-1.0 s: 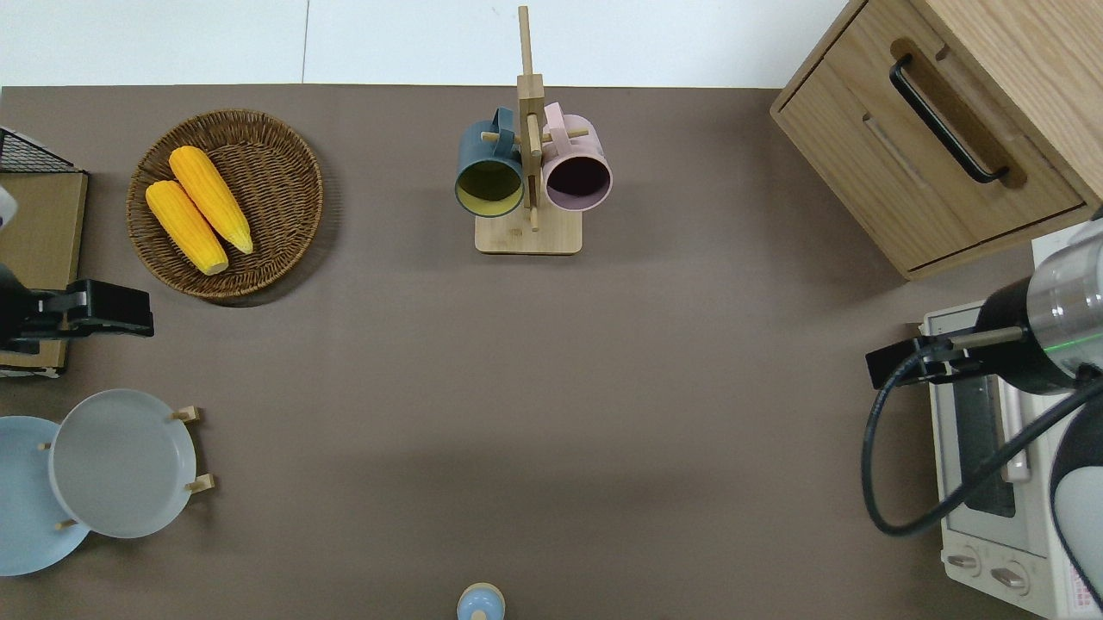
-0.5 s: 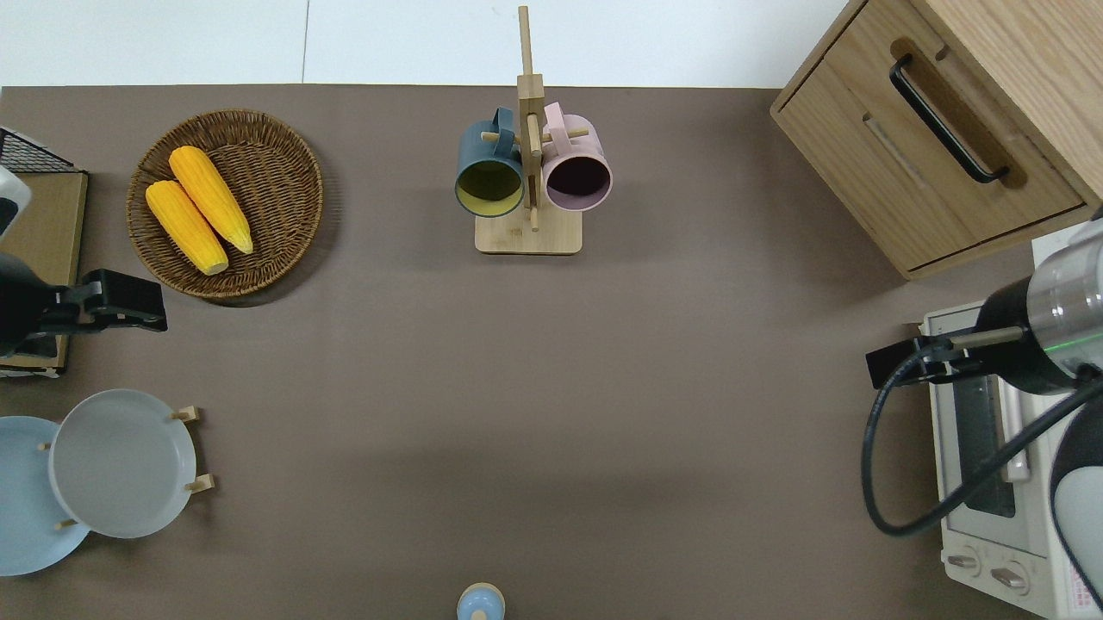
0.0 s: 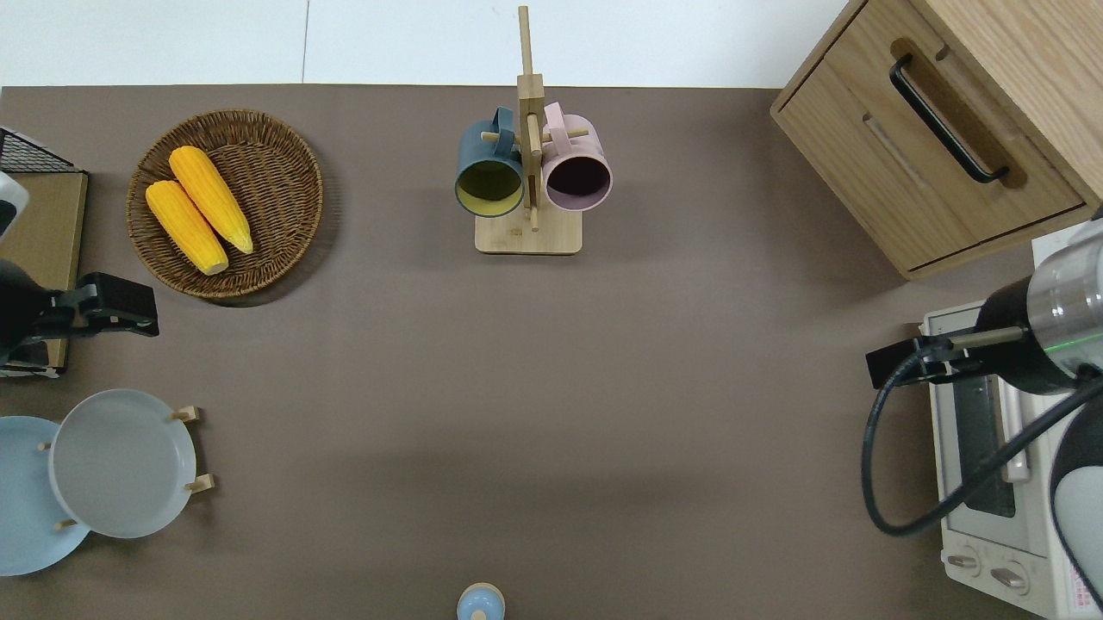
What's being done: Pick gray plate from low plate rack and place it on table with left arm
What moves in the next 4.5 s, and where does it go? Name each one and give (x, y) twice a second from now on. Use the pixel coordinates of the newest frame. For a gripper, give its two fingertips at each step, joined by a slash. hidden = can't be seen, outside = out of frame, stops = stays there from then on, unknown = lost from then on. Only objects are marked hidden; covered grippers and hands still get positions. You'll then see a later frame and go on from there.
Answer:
gray plate: (122, 463) (122, 463) (122, 463) (122, 463) (122, 463) (114, 456) (105, 447) (233, 420) (298, 432) (308, 440)
left gripper: (157, 317)/(157, 331) (140, 360)/(131, 377) (126, 406)/(107, 420) (115, 423)/(96, 436) (105, 440)/(86, 452) (89, 433)/(76, 443) (73, 422)/(65, 431) (176, 407)/(174, 416) (260, 413)/(255, 422) (265, 396)/(257, 411)

